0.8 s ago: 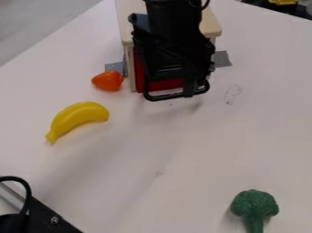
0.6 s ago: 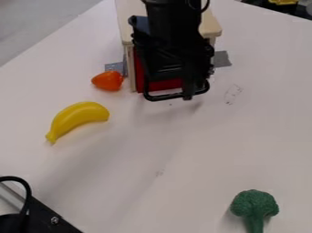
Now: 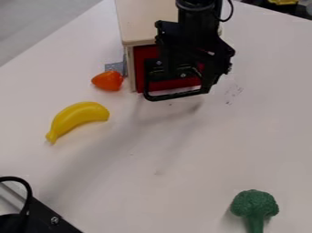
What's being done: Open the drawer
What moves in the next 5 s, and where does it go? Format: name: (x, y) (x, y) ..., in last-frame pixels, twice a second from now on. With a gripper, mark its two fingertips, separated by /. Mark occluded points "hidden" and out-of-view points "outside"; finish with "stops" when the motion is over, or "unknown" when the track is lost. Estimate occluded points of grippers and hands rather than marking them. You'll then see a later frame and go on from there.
red drawer with black handle: (172, 68) (172, 68) (172, 68) (172, 68) (172, 68) (172, 68) (172, 68) (172, 68) (174, 70) (176, 76) (179, 80)
black robot gripper: (205, 92)/(170, 76) (205, 92)/(171, 76) (188, 100)/(164, 80) (172, 107)/(157, 84) (163, 108)/(155, 83) (160, 106)/(155, 83) (164, 108)/(160, 86) (167, 113)/(163, 92) (169, 116)/(166, 99) (172, 121)/(170, 108) (175, 128)/(173, 116)

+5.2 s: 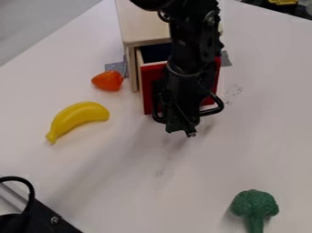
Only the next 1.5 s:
black robot gripper: (175, 131)/(174, 118) (176, 133)/(174, 121) (177, 138)/(175, 125) (179, 142)/(177, 129)

